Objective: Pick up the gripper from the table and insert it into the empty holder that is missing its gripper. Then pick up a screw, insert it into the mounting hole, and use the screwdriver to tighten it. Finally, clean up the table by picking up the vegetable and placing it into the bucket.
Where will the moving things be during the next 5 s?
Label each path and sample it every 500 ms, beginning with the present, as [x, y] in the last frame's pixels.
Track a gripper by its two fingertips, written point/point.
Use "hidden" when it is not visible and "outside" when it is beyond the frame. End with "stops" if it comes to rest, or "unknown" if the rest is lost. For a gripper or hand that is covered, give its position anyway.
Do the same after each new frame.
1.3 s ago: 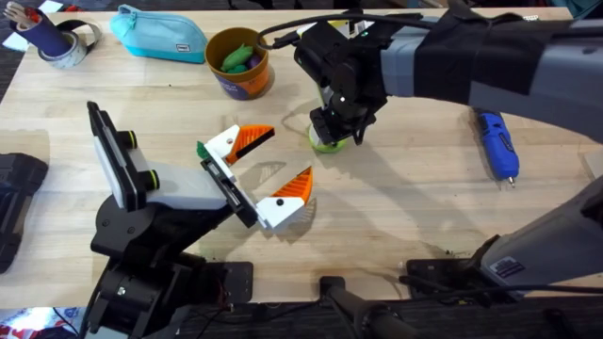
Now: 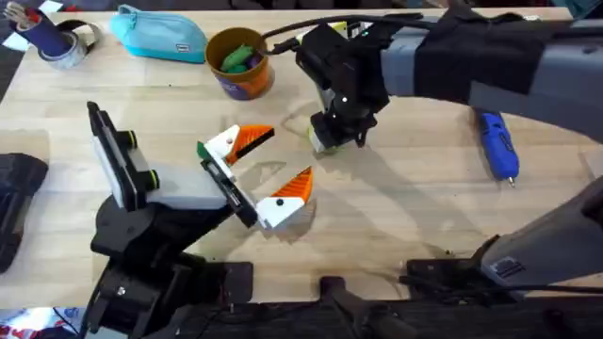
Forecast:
robot's right gripper: [329, 146]/[338, 142] [334, 147]/[337, 146] [335, 146]/[335, 146] [338, 127]/[338, 127] [346, 115]/[346, 115] [335, 117]/[335, 117] [284, 93]/[284, 93] [247, 128]/[247, 128] [236, 140]/[236, 140] stops

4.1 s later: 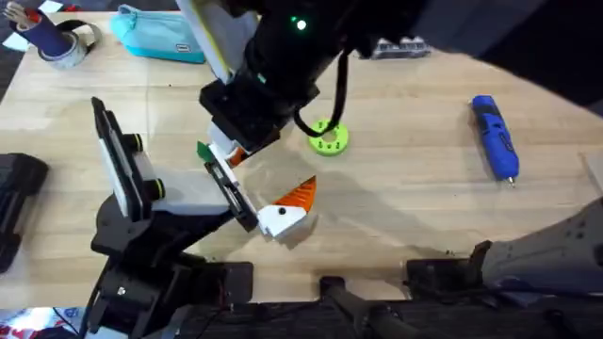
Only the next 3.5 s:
robot's right gripper: [235, 141]/[235, 141] [236, 139]/[236, 139] [238, 142]/[238, 142] [234, 139]/[234, 139] [233, 135]/[233, 135] [237, 139]/[237, 139] [233, 144]/[241, 138] [217, 146]/[264, 112]

